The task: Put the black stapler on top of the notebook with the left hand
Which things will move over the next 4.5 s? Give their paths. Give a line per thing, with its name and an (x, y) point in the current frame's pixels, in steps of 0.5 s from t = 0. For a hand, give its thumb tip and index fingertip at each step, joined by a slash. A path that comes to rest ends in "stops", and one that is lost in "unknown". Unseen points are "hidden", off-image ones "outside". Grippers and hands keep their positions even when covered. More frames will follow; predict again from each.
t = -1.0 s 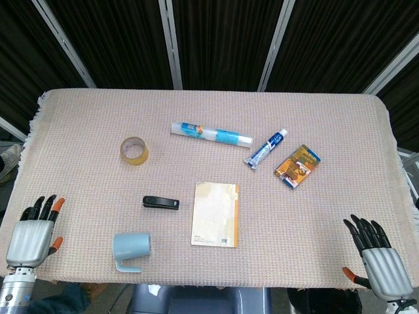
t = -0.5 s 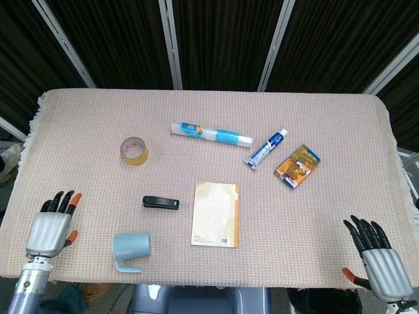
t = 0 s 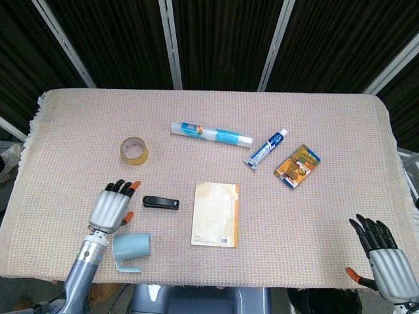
black stapler: (161, 203) (161, 203) (162, 202) (166, 201) (173, 202) (182, 202) (208, 198) (221, 207) stops
left robot hand: (132, 213)/(139, 183) (156, 215)/(166, 188) (153, 211)/(160, 187) (159, 208)/(168, 185) (167, 210)/(174, 189) (175, 211)/(181, 190) (202, 206)/(209, 186) (215, 213)/(224, 193) (213, 213)/(230, 178) (150, 205)/(160, 165)
right robot hand: (348, 268)/(350, 219) (354, 267)/(359, 218) (354, 267)/(359, 218) (351, 267)/(356, 218) (351, 267)/(356, 218) (350, 265)/(354, 217) (352, 264)/(356, 215) (355, 265)/(360, 215) (354, 265)/(360, 216) (350, 264)/(355, 216)

